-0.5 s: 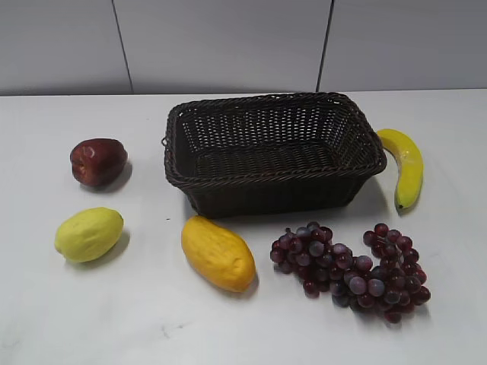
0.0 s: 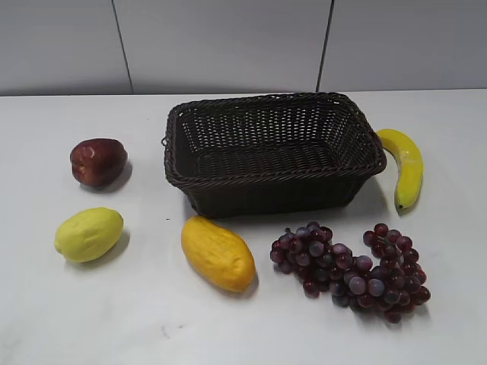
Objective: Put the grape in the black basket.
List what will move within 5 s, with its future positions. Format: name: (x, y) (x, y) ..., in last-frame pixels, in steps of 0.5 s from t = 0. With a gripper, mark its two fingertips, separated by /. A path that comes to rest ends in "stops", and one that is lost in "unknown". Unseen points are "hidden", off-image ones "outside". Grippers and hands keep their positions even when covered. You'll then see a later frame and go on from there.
bunch of purple grapes: (353, 270) (353, 270) (353, 270) (353, 270) (353, 270) (353, 270) (353, 270) (353, 270) (357, 267) (365, 212) (321, 56)
robot's right gripper: outside outside outside outside outside outside (401, 231)/(435, 204) (343, 270)/(370, 243) (355, 280)/(361, 273) (384, 197)/(390, 190) outside

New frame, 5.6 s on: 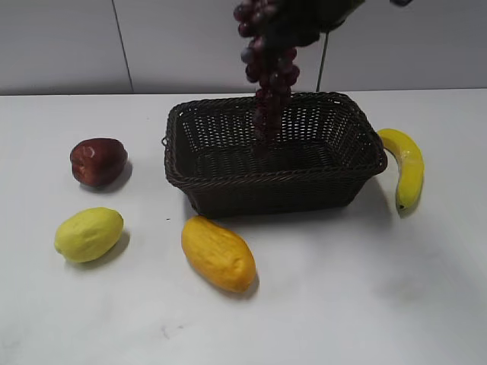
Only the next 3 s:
bunch of purple grapes: (269, 67) (268, 161) stops
robot's right gripper: (276, 47)/(282, 43) (264, 112)/(292, 93) (305, 97)/(347, 77) (425, 97)/(471, 95) outside outside outside

